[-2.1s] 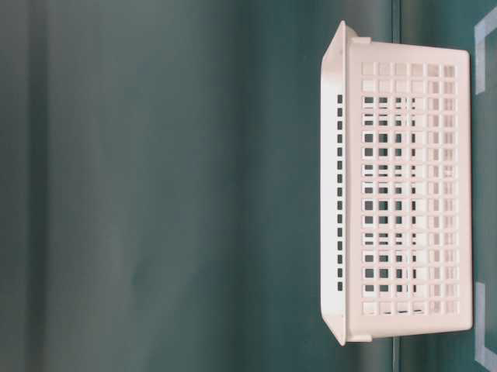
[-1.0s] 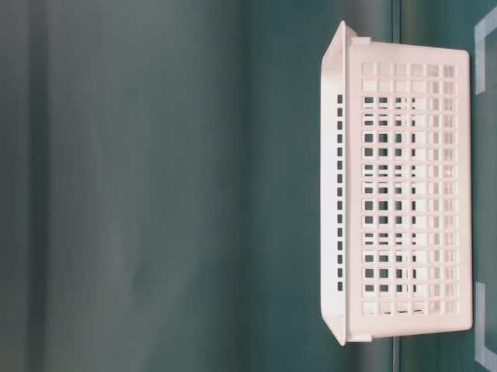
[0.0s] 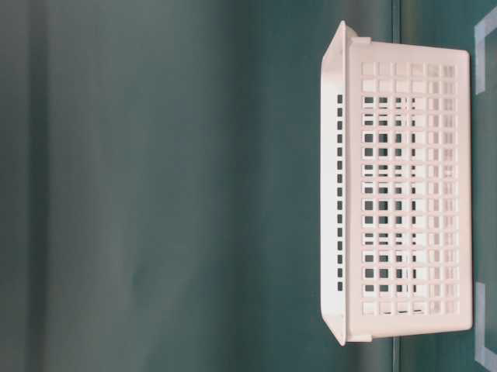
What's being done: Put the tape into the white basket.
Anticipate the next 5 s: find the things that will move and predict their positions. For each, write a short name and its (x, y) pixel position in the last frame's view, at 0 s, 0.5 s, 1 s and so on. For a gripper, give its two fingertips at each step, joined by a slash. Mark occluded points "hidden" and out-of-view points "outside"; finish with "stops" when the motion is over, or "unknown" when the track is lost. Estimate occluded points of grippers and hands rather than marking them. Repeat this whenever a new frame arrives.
black robot gripper: outside outside (449, 6)/(452, 1) (489, 8)/(495, 2) outside outside outside outside outside outside outside

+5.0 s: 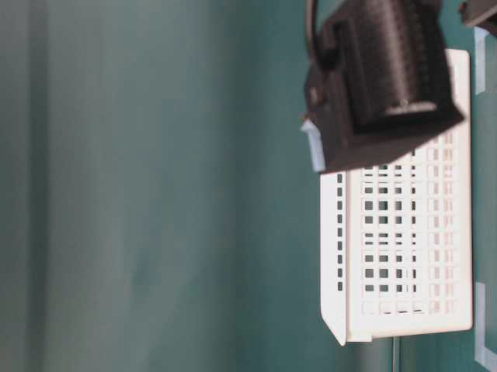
teal tape roll: hidden hidden hidden hidden (493, 18) (451, 45) (352, 92) (322, 104) (313, 108) (324, 108) (349, 105)
black robot gripper: outside outside outside outside outside (458, 48)/(489, 14) (368, 88)/(381, 80) (339, 103)/(344, 101) (328, 111)/(331, 110) (329, 114)/(332, 113) (332, 114)/(336, 113)

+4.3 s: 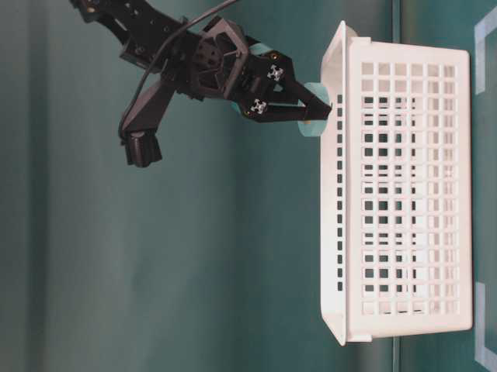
teal tape roll: (314, 109) (338, 107) (363, 104) (408, 106) (441, 109) stops
black robot gripper: (327, 113)/(330, 112) (331, 114)/(335, 113) (335, 115)/(339, 114) (331, 117)/(336, 115) (318, 116)/(325, 113) (301, 91)/(319, 79) (288, 53)/(309, 29) (282, 31)/(300, 2) outside outside outside

